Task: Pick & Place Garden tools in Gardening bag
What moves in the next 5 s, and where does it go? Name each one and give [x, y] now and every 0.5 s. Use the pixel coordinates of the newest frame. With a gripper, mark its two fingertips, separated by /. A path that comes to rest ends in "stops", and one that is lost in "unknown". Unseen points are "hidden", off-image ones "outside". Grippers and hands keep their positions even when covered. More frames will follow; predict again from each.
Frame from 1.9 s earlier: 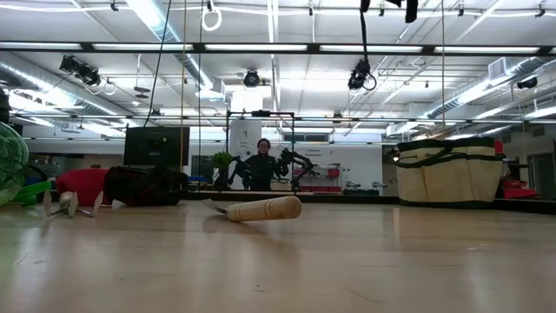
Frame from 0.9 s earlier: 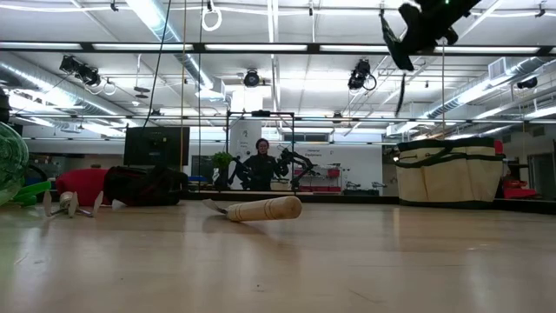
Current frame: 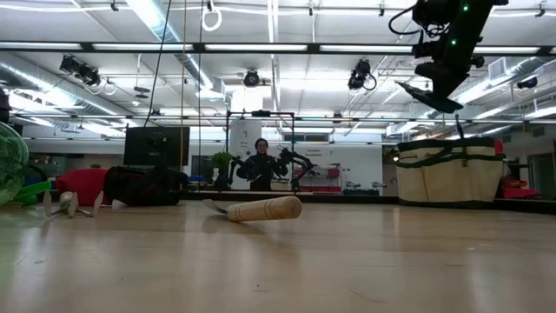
black pruning shears: [430, 98] [436, 112] [446, 121] [448, 122] [450, 123] stops
robot's right gripper: [435, 103]/[438, 102] [444, 115]/[446, 114] [455, 122]/[456, 121] [459, 125]/[460, 123] stops

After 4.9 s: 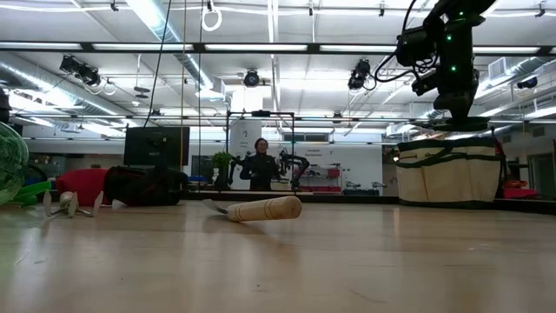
black pruning shears: [453, 123] [453, 124] [456, 124] [456, 124] [463, 141] hidden hidden hidden hidden hidden hidden
robot's right gripper: [460, 126]/[461, 124] [461, 126]/[462, 124] [464, 126]/[465, 124] [464, 126]/[465, 124] [460, 127]/[463, 122] [456, 129]/[461, 121] [434, 123]/[440, 119] [396, 87]/[402, 89] [377, 64]/[380, 70] [363, 36]/[364, 46] [362, 30]/[363, 43]

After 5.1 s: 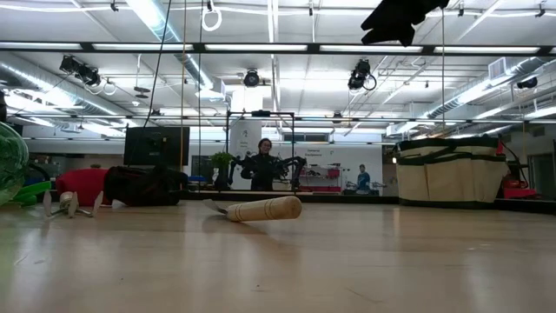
robot's left gripper: outside [121, 30]/[106, 14] [75, 99]/[57, 90] [51, 130]/[32, 121] [56, 151]/[23, 142] [66, 165]/[32, 157] [51, 178]/[13, 171] [48, 189]/[10, 183] [43, 188]/[15, 184] [36, 187]/[22, 185] [35, 187]/[29, 187]

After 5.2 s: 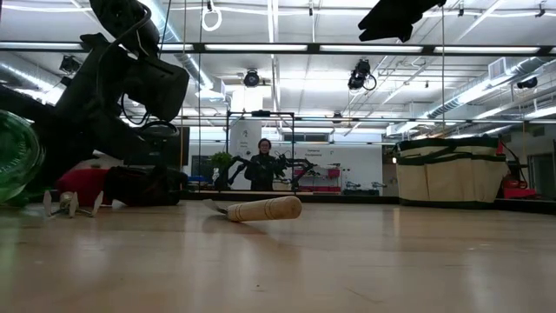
green spray bottle: [13, 159] [17, 141] [90, 97] [163, 54] [235, 10] hidden hidden hidden hidden hidden hidden
robot's left gripper: [32, 187]/[27, 186] [42, 175]/[38, 173] [128, 141]/[125, 140] [209, 76]/[208, 74] [252, 13]/[252, 11] outside outside outside outside outside outside
robot's right gripper: [359, 28]/[360, 39] [359, 28]/[360, 39] [359, 28]/[360, 39] [356, 22]/[357, 33] [352, 6]/[352, 20] outside outside outside outside outside outside

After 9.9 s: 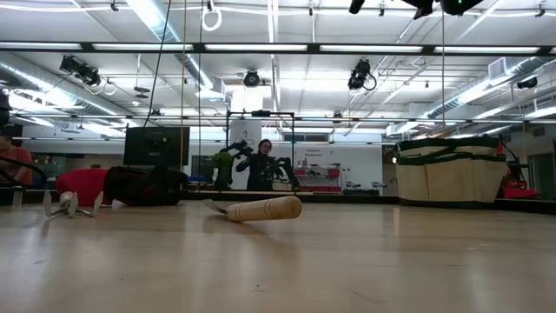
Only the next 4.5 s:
green spray bottle: hidden hidden [308, 27] [326, 41] [351, 56] [379, 60] [408, 75] [421, 98] [431, 120] [432, 137]
robot's right gripper: outside outside [331, 3]/[332, 5] [355, 14]/[357, 16] [378, 28]/[380, 29] [403, 23]/[406, 24] [424, 41]/[427, 41] [428, 65]/[431, 65] [427, 84]/[430, 84] [427, 99]/[431, 99]

